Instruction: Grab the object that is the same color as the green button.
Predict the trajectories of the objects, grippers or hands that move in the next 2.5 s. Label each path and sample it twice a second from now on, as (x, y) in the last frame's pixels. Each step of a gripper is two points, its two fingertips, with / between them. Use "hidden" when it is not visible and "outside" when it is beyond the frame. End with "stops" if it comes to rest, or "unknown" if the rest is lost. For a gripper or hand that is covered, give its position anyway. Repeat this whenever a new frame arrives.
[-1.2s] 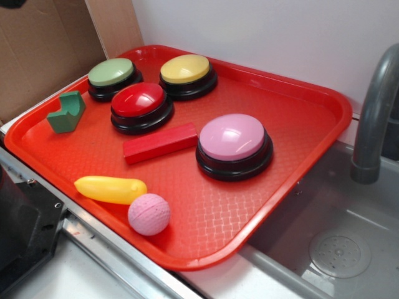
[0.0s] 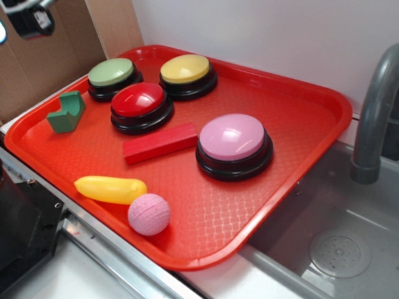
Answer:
green arch block: (66, 112) (66, 112) (66, 112) (66, 112) (62, 105) (59, 97)
robot's right gripper: (5, 41)/(44, 35) (14, 80)/(56, 74) (30, 109)/(71, 102) (42, 122)/(82, 117) (51, 123)/(80, 119) (47, 93)/(76, 92)

